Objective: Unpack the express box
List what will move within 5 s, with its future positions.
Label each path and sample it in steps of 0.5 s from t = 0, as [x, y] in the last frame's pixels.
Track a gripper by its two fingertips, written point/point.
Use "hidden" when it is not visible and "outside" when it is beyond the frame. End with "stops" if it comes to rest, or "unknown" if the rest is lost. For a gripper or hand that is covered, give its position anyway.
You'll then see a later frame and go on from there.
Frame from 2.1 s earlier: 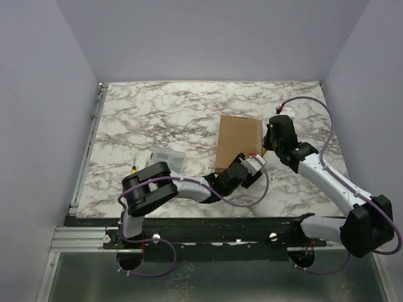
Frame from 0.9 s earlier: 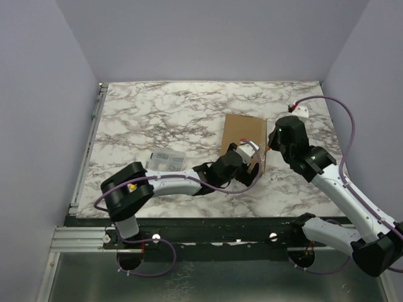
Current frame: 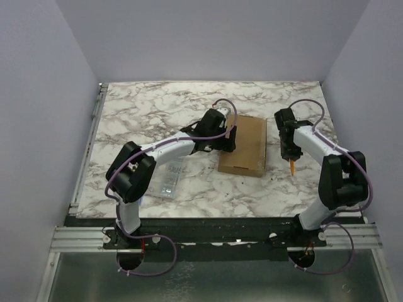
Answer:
robot's left gripper: [218, 144]/[235, 148] [217, 147]/[234, 151] [218, 149]/[233, 153] [218, 149]/[233, 152] [218, 149]/[232, 151] [218, 149]/[232, 150] [219, 147]/[232, 149] [215, 146]/[231, 149] [238, 158]/[250, 178] [244, 159]/[255, 177] [245, 159]/[257, 173]
robot's right gripper: [291, 160]/[295, 160] [283, 153]/[295, 154] [269, 138]/[276, 141] [266, 143]/[271, 145] [270, 146]/[272, 147] [271, 149]/[273, 150] [272, 151]/[275, 153] [270, 159]/[275, 161] [269, 156]/[276, 158] [262, 159]/[271, 161] [259, 165]/[266, 168]

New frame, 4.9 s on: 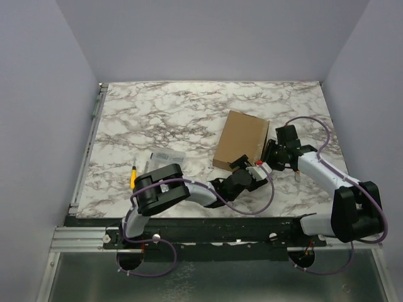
brown cardboard box: [242, 142] [242, 141] [243, 139] [243, 140] [244, 143] [244, 144] [244, 144] [246, 144] [248, 145] [249, 143] [251, 138]
robot's left gripper: [245, 160]/[257, 174] [236, 157]/[250, 173] [235, 155]/[250, 170] [233, 157]/[249, 170] [227, 123]/[243, 130] [227, 121]/[242, 126] [228, 117]/[242, 121] [226, 118]/[240, 120] [226, 118]/[240, 120] [223, 122]/[238, 124] [214, 114]/[231, 117]
robot's right gripper: [259, 164]/[267, 167] [258, 167]/[264, 169] [260, 166]/[264, 168] [264, 166]/[271, 170] [274, 135]/[283, 139] [273, 131]/[281, 135] [271, 132]/[278, 135] [276, 133]/[280, 136] [273, 138]/[279, 143] [268, 156]/[269, 158] [290, 130]/[290, 130]

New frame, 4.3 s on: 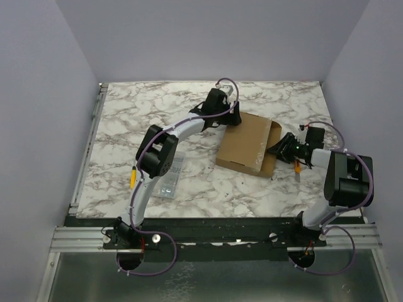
brown cardboard box: [248, 145] [250, 140] [253, 135] [251, 131] [246, 131] stops
robot's left gripper: [225, 119]/[239, 121] [214, 120]/[231, 123] [223, 131]/[238, 134] [229, 129]/[245, 134] [222, 133]/[239, 139] [222, 146]/[239, 152] [232, 139]/[238, 155] [233, 146]/[235, 160] [235, 143]/[239, 159] [241, 142]/[244, 158] [240, 143]/[242, 152]
robot's right gripper: [268, 150]/[273, 155] [279, 144]/[279, 144] [281, 127]/[281, 127] [275, 125]/[275, 125] [272, 121]/[272, 121] stops

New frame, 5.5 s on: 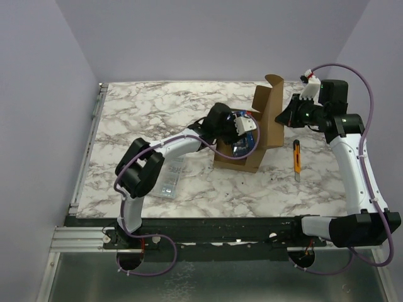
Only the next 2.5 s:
brown cardboard box: [249, 131] [249, 128] [248, 125] [245, 123] [242, 120] [240, 119]
blue blister pack: [242, 134] [197, 110] [161, 91] [160, 99] [160, 107] [160, 111]
robot's left gripper: [239, 129]/[241, 137] [199, 90]/[207, 95] [156, 97]/[164, 95] [146, 104]/[164, 99] [154, 77]/[174, 72] [165, 62]/[189, 73]
robot's right gripper: [277, 118]/[277, 118] [279, 117]/[279, 117] [273, 107]/[273, 107] [273, 100]/[285, 100] [282, 91]/[305, 92] [333, 102]/[366, 101]

